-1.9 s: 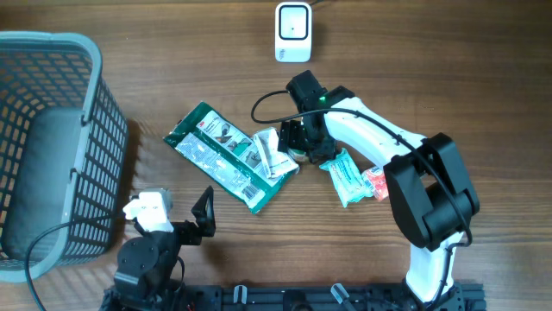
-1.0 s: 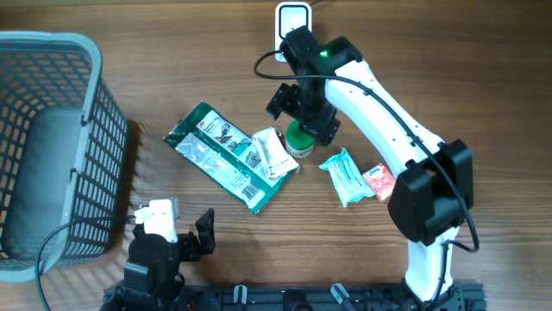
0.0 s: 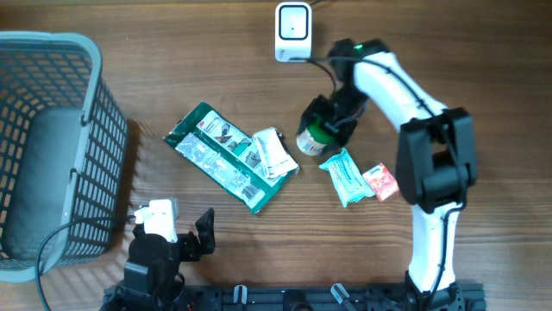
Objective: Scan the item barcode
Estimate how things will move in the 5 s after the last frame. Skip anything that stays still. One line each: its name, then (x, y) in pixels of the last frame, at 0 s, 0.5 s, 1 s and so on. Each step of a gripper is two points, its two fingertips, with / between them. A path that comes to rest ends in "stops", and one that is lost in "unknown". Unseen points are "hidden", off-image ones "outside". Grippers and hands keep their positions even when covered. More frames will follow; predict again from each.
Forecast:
small jar with green lid: (315, 138) hidden hidden hidden hidden (550, 112) (547, 137) (547, 143) stops
small red packet: (380, 181) (380, 181) (380, 181) (380, 181) (380, 181) (380, 181) (380, 181) (380, 182) (380, 182) (380, 182) (364, 176)
robot's right gripper: (300, 135)/(321, 151) (303, 136)/(324, 151) (300, 107)/(325, 117) outside/(320, 4) (307, 14)/(329, 24) outside outside (356, 115)/(397, 132) (382, 156)/(426, 183) (383, 176)/(406, 204) (384, 179)/(398, 197)

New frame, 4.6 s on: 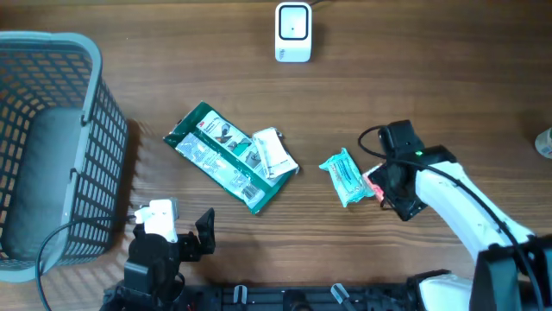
small red packet: (379, 182) (360, 174) (340, 166) (322, 131) (306, 53) (293, 22) hidden hidden hidden hidden (522, 128)
robot's right gripper: (383, 184)/(403, 208) (384, 176)/(394, 190) (380, 169)/(381, 170) (333, 165)/(334, 167) (331, 24)/(332, 24) (302, 28)/(303, 28) (337, 1)/(339, 1) (525, 108)/(526, 109) (419, 50)/(460, 69) (304, 182)/(336, 175) (331, 190)/(356, 184)

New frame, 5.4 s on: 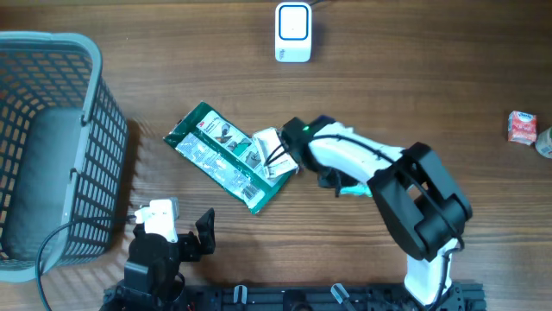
teal wipes packet: (350, 173) (298, 150) (245, 128) (238, 107) (273, 16) hidden (481, 76) (499, 105) stops
robot's right gripper: (356, 179)/(358, 179) (287, 162)/(289, 161) (248, 143)/(248, 143) (240, 120)/(240, 119) (273, 19)/(276, 18) (296, 21)/(299, 20) (491, 73)/(494, 73) (459, 52)/(490, 78) (248, 146)/(283, 135) (256, 152)/(285, 140) (264, 151)/(274, 148)

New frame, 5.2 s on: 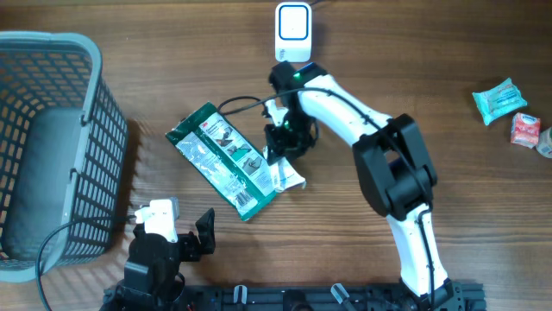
white sachet: (283, 169) (297, 166) (292, 154) hidden hidden (336, 16) (465, 57) (536, 84) stops
robot's right gripper: (271, 163)/(280, 162) (289, 166)/(297, 167) (274, 144)/(279, 144) (293, 23)/(304, 18) outside outside (502, 47)/(511, 46) (536, 48)/outside outside (260, 59)/(302, 26) (239, 161)/(266, 143)

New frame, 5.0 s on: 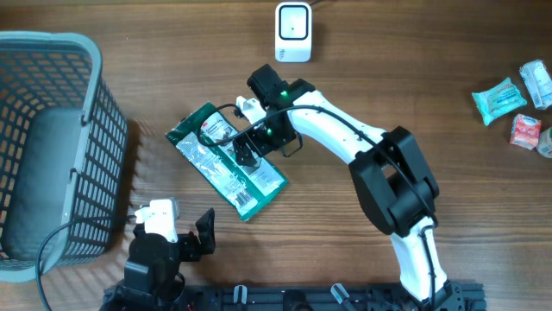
large green flat package: (227, 161) (222, 165) (223, 159) (229, 152) (236, 159) (239, 160) (255, 153) (270, 146) (308, 81) (321, 40) (318, 14)
robot's right gripper: (238, 162)/(266, 145) (236, 168)/(253, 158) (274, 158)/(275, 158) (263, 157)/(263, 157) (238, 141)/(275, 129) (227, 165)/(263, 153) (229, 158)/(230, 157) (279, 140)/(280, 140) (324, 97)/(325, 97) outside outside

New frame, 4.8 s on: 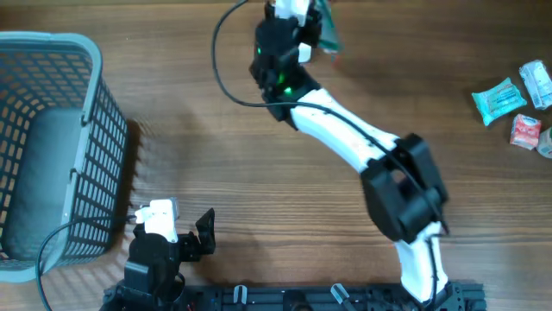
large green flat package: (317, 16) (320, 12) (322, 8) (317, 4) (283, 9) (267, 18) hidden hidden (526, 99) (466, 108) (443, 115)
robot's right gripper: outside (311, 3)/(311, 3) outside outside (275, 11)/(275, 10) (267, 25)/(267, 24) (263, 39)/(263, 39) outside outside (482, 88)/(487, 88) (457, 88)/(493, 95)

